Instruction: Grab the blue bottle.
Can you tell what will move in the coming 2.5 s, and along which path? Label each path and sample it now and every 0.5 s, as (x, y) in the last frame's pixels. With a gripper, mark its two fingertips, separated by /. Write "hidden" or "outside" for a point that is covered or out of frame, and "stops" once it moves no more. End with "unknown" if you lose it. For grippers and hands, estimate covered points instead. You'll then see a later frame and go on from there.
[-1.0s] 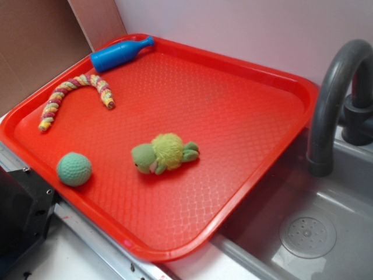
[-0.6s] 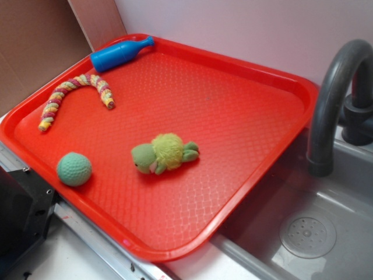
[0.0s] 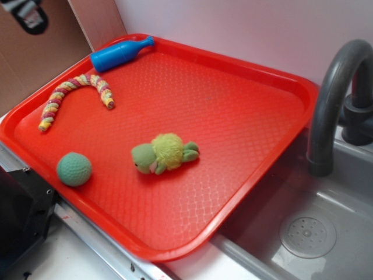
robot's right gripper: (18, 17)/(33, 34) (68, 29)/(81, 53) (95, 42)/(105, 63) (113, 57)/(121, 75) (115, 60)/(121, 77) (116, 58)/(123, 71)

